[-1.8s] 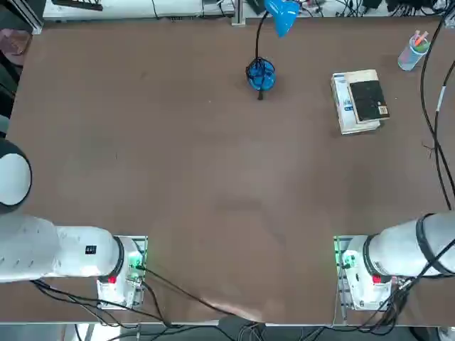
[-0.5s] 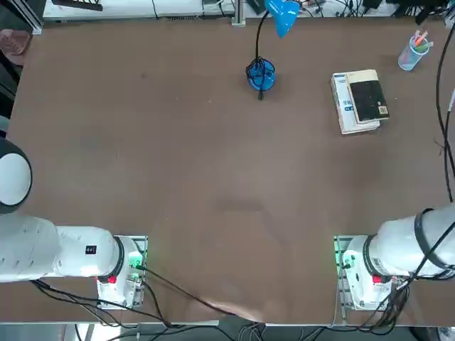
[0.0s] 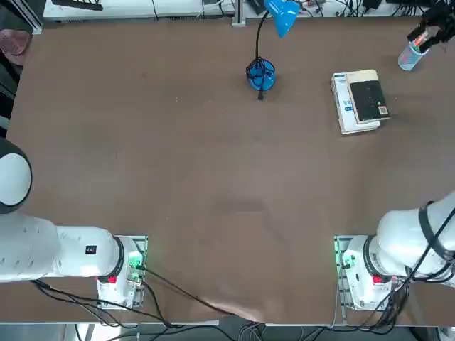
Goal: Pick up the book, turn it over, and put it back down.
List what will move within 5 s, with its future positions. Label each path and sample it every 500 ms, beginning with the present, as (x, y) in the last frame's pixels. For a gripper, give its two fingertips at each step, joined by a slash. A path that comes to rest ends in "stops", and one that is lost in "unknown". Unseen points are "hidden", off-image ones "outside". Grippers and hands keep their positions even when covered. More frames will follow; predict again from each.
right gripper: (409, 38)/(422, 50) (412, 64)/(416, 78) (409, 84)/(408, 98) (400, 91)/(398, 104) (393, 91)/(390, 104) (388, 90)/(385, 104) (386, 88)/(384, 102) (384, 86)/(382, 101) (381, 84)/(380, 99) (380, 84)/(380, 96) (380, 85)/(381, 92)

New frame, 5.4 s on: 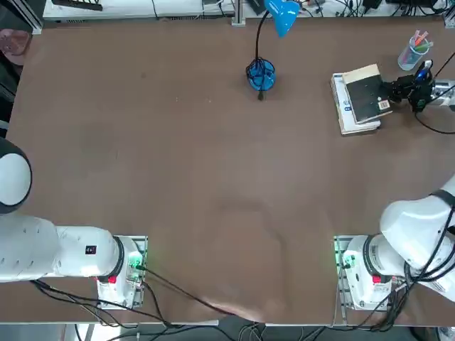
black and cream book: (368, 94) (382, 82) (401, 75) (420, 67) (411, 61) (386, 67) (366, 74) (356, 82) (358, 86) (357, 89) (356, 92)
right gripper: (380, 85)/(382, 91) (396, 69)/(399, 74) (410, 55)/(413, 59) (424, 41)/(427, 44) (406, 38)/(410, 39) (378, 56)/(381, 54) (357, 73)/(359, 69) (348, 85)/(349, 80) (349, 89)/(350, 85) (348, 92)/(350, 88) (347, 95)/(349, 91)

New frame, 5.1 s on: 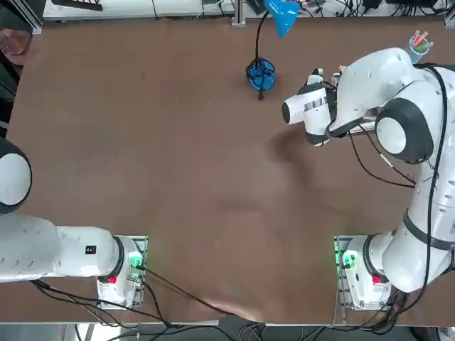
right gripper: (347, 96)/(348, 92) (347, 96)/(348, 92) (347, 97)/(348, 93) (346, 98)/(347, 93) (345, 98)/(347, 92) (344, 98)/(347, 91) (343, 99)/(347, 90) (342, 100)/(347, 90) (339, 100)/(349, 90) (337, 97)/(350, 87) (339, 84)/(356, 76)

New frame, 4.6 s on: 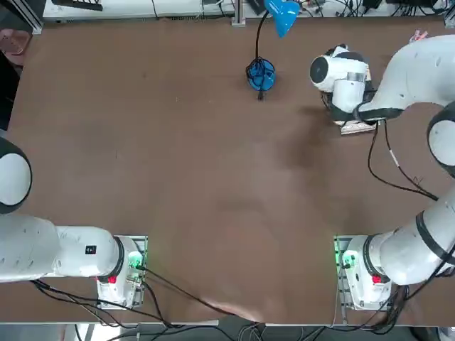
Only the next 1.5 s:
right gripper: (336, 97)/(350, 87) (340, 80)/(358, 72) (354, 54)/(375, 48) (368, 28)/(392, 24)

